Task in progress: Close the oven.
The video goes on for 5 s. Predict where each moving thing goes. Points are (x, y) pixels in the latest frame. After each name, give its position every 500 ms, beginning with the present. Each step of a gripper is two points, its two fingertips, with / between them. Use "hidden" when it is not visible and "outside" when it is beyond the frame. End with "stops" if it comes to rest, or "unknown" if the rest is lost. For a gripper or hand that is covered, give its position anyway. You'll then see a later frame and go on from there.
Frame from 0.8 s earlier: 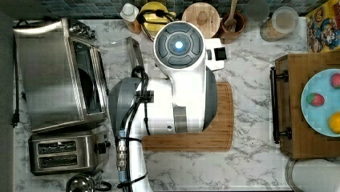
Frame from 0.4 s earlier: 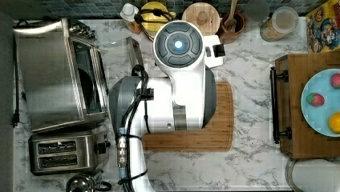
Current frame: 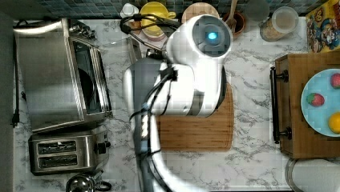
gripper: (167, 62)/(162, 61) (169, 65)/(164, 66) (169, 71)/(165, 71) (160, 74)/(157, 74) (150, 68)/(147, 69) (147, 66)/(143, 67) (146, 70)/(142, 71) (147, 77)/(144, 77) (147, 74)/(144, 74) (145, 72)/(142, 73) (143, 72)/(140, 73)

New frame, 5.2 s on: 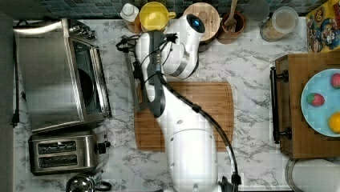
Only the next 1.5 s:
glass oven door: (120, 78) (110, 78) (100, 79) (91, 79)
gripper: (140, 71)/(137, 72) (117, 68)/(112, 70) (78, 67)/(74, 70) (72, 71)/(68, 73)

